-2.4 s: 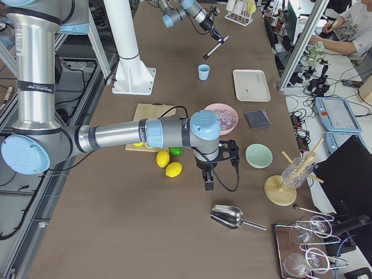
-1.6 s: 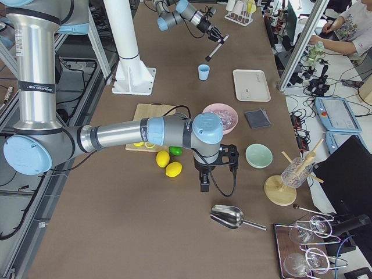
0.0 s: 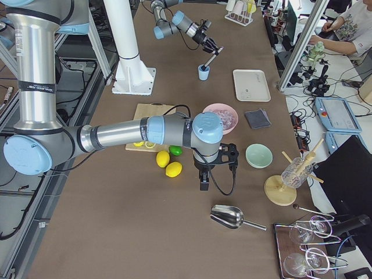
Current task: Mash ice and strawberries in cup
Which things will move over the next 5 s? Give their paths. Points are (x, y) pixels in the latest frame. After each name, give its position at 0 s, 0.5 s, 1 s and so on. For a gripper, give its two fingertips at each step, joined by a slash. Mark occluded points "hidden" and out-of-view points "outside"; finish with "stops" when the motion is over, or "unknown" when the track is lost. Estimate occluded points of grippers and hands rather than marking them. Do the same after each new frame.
metal muddler with black tip: (212, 58) (213, 57) (214, 56) (216, 55) (215, 56) (213, 58) (211, 60) (210, 61) (217, 50) (224, 37) (226, 25)
robot's left gripper: (219, 52)/(218, 54) (220, 53)/(219, 55) (221, 51)/(219, 53) (224, 48)/(222, 50) (222, 50)/(220, 52) (219, 52)/(218, 55) (219, 55)/(218, 57) (217, 56)/(216, 58) (224, 49)/(223, 51) (234, 37)/(233, 39) (237, 16)/(237, 18)
robot's right gripper: (203, 165)/(204, 186) (204, 162)/(204, 184) (204, 161)/(204, 182) (204, 159)/(205, 180) (205, 159)/(206, 180) (207, 160)/(208, 181) (207, 160)/(208, 181) (207, 161)/(208, 182) (207, 160)/(208, 181) (208, 159)/(209, 180) (209, 154)/(211, 175)

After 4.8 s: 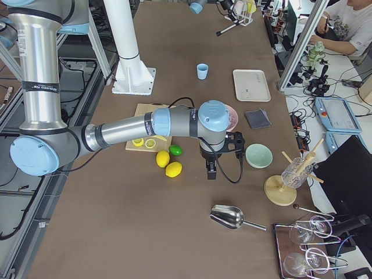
metal muddler with black tip: (230, 28) (219, 18) (213, 16) (212, 22) (212, 27) (211, 30) stops
robot's left gripper: (238, 23)/(237, 25) (227, 11)/(226, 12) (216, 17)/(216, 19) (218, 23)/(218, 25) (217, 26)/(217, 29) (227, 13)/(227, 19) outside outside outside outside outside
robot's right gripper: (209, 155)/(211, 176) (208, 156)/(209, 177) (208, 155)/(209, 176) (213, 153)/(215, 174) (214, 156)/(216, 178) (213, 160)/(215, 181) (207, 164)/(208, 186) (204, 165)/(205, 187) (205, 162)/(206, 184) (207, 157)/(209, 178) (208, 158)/(211, 179)

